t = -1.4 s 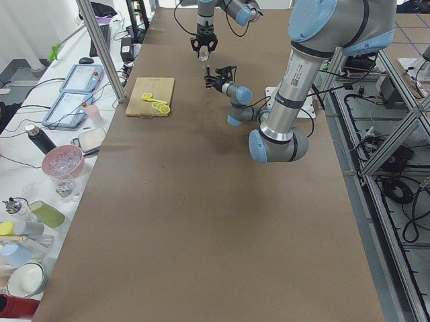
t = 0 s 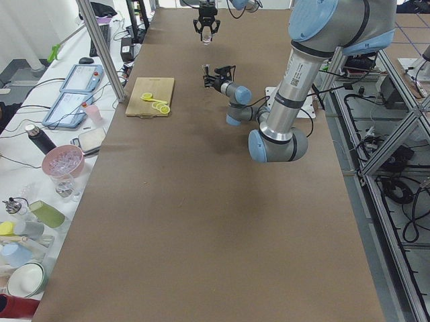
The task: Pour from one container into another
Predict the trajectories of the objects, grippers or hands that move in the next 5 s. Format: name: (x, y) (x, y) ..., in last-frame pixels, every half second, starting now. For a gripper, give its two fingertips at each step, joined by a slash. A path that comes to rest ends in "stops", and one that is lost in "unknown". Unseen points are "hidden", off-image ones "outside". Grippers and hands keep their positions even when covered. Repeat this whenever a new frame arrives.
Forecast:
small clear glass cup: (207, 38) (204, 32) (201, 26) (199, 25) (199, 27) (198, 30) (197, 33) (195, 36) (194, 41) (197, 45) (201, 50)
steel double jigger: (206, 75) (198, 75) (189, 74) (180, 77) (170, 85) (159, 92) (154, 91) (150, 96) (149, 113) (151, 122) (152, 130)
robot's left gripper: (204, 77)/(207, 77) (201, 77)/(204, 76) (187, 75)/(190, 74) (178, 80)/(181, 79) (168, 89)/(171, 88) (157, 95)/(160, 94) (150, 94)/(153, 94) (148, 95)/(151, 94) (146, 115)/(149, 113) (143, 132)/(144, 129) (147, 136)/(148, 133)
robot's right gripper: (211, 42)/(203, 42) (207, 35)/(199, 35) (205, 30)/(197, 30) (203, 28)/(196, 28) (203, 31)/(195, 31) (203, 34)/(196, 34) (201, 37)/(194, 36) (198, 40)/(191, 38) (196, 45)/(190, 43) (199, 49)/(193, 47) (206, 56)/(199, 55)

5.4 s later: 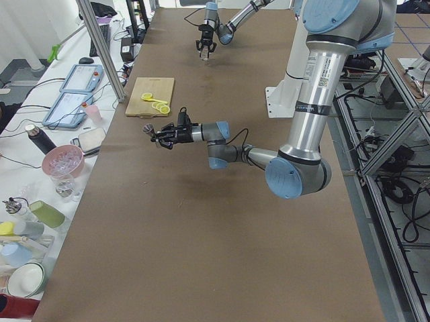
steel double jigger: (153, 136) (162, 138) (168, 137) (174, 135) (177, 136) (180, 140) (182, 143) (183, 142) (183, 139) stops
robot's left gripper: (151, 140)/(152, 136) (159, 142)/(160, 139) (165, 143)/(165, 140) (172, 139)/(171, 136) (176, 141)/(175, 138) (177, 146)/(176, 143) (179, 149)/(178, 146) (180, 148)/(179, 145) (180, 148)/(179, 145) (180, 140)/(179, 137) (180, 139)/(179, 136)

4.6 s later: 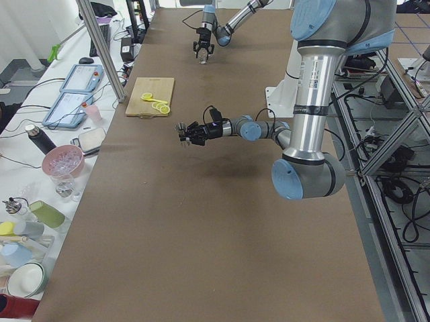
steel double jigger: (183, 135) (184, 138) (186, 141) (187, 145) (187, 147) (187, 149) (188, 150) stops
robot's left gripper: (180, 139)/(179, 136) (180, 139)/(179, 136) (183, 144)/(182, 141) (184, 148)/(183, 145) (185, 153)/(184, 150) stops
robot's right gripper: (207, 60)/(198, 59) (208, 59)/(196, 57) (206, 56)/(194, 53) (202, 48)/(190, 46) (196, 41)/(184, 38) (189, 37)/(180, 34) (187, 32)/(182, 29) (192, 25)/(191, 20) (204, 20)/(204, 15) (212, 15)/(213, 9) (213, 12)/(214, 6)

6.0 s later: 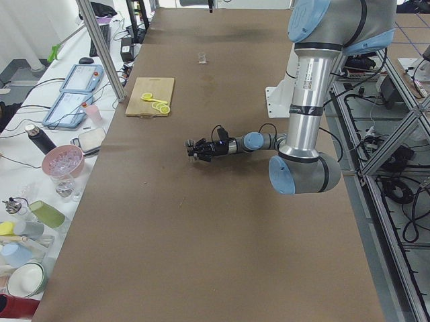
robot's left gripper: (188, 154)/(187, 151) (189, 154)/(188, 151) (189, 155)/(188, 150) (191, 157)/(189, 147) (193, 157)/(190, 143) (196, 156)/(193, 143) (198, 153)/(195, 140) (201, 153)/(200, 139) (206, 150)/(205, 137) (207, 144)/(207, 131) (207, 136)/(206, 122)

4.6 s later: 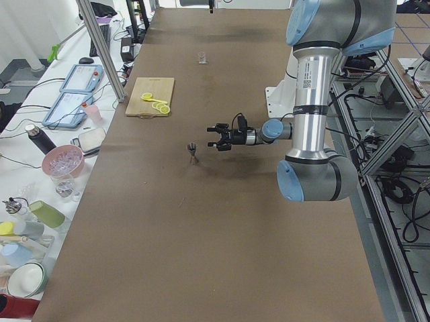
robot's left gripper: (207, 143)/(207, 130) (207, 134)/(206, 120) (204, 121)/(203, 108) (202, 116)/(201, 103) (201, 113)/(199, 100) (199, 112)/(197, 99) (196, 110)/(195, 98) (193, 108)/(192, 97) (185, 102)/(187, 92) (164, 97)/(169, 88) (139, 98)/(148, 91)

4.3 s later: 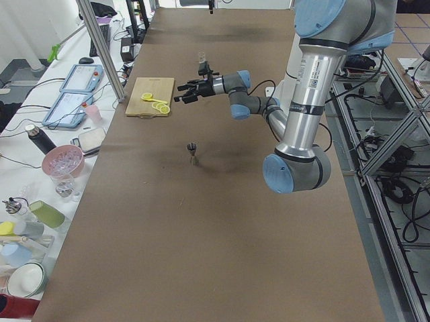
robot's left gripper: (174, 99)/(177, 90) (147, 97)/(154, 89) (130, 105)/(142, 98) (120, 129)/(132, 117) (126, 162)/(134, 146) (141, 207)/(149, 187) (166, 239)/(170, 215) (186, 251)/(188, 227) (192, 256)/(192, 231) (189, 252)/(186, 228) (190, 252)/(187, 228)

